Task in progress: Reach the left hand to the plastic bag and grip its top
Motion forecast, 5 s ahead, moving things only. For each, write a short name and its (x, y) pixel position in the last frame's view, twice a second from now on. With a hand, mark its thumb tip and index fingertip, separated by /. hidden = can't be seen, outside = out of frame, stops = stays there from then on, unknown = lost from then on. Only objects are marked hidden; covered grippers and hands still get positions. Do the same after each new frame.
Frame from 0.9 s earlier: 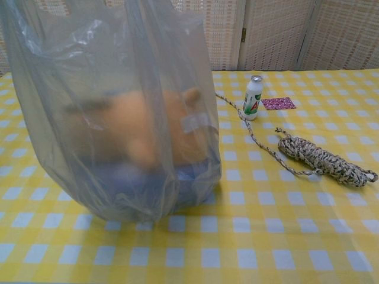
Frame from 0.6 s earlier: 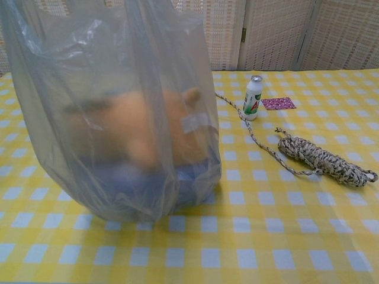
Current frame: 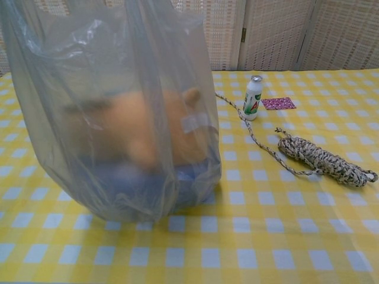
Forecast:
translucent plastic bag with contents: (120, 105) (120, 105) (119, 106) (118, 106) (117, 107) (117, 108) (124, 113) (128, 109) (134, 106) (136, 105) (130, 109)
left robot hand: outside outside (6, 1)/(43, 3) (5, 4)/(58, 7) (4, 12)/(95, 9) (20, 34)/(117, 4) (53, 31)/(157, 18) (102, 4)/(179, 13) (121, 0)/(194, 1) outside outside

